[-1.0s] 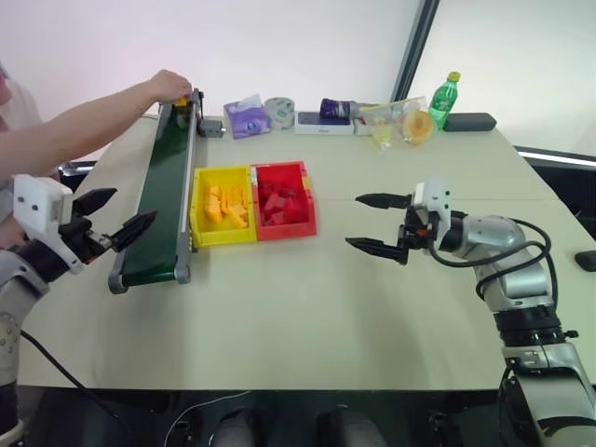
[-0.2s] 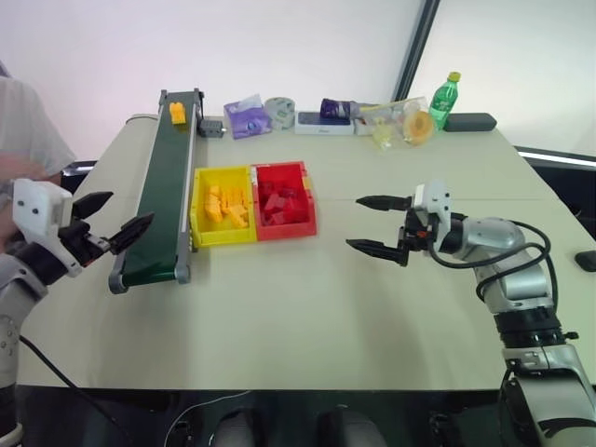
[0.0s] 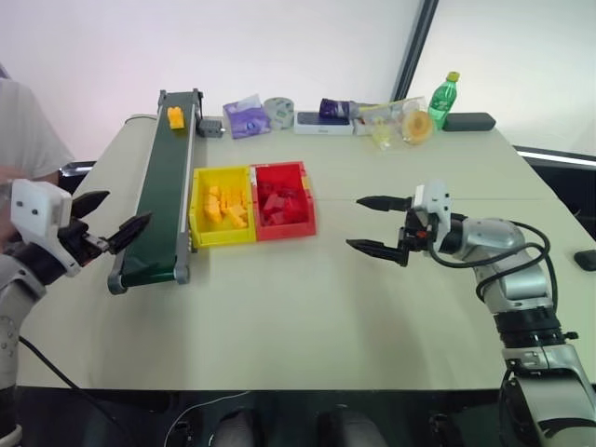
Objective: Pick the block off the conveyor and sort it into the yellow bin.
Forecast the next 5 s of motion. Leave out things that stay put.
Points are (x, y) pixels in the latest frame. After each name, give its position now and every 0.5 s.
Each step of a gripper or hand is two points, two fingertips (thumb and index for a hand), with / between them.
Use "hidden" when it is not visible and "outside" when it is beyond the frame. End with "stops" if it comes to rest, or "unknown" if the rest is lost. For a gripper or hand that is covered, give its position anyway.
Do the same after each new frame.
yellow toy block: (175, 117) (174, 129) (172, 144) (169, 160) (167, 178) (166, 195) (164, 212) (190, 180) (221, 186) (228, 193) (227, 197)
left gripper: (110, 192)/(152, 212) (108, 192)/(151, 213) (111, 194)/(153, 214) (109, 192)/(152, 211) (104, 182)/(150, 189) (128, 193)/(163, 197) (152, 204)/(177, 204) (182, 173)/(207, 172) (212, 174)/(235, 173) (205, 162)/(243, 162) (197, 150)/(238, 153)
human hand: (22, 173)/(28, 184) (61, 173)/(69, 183) (54, 174)/(64, 184) (52, 174)/(61, 185) stops

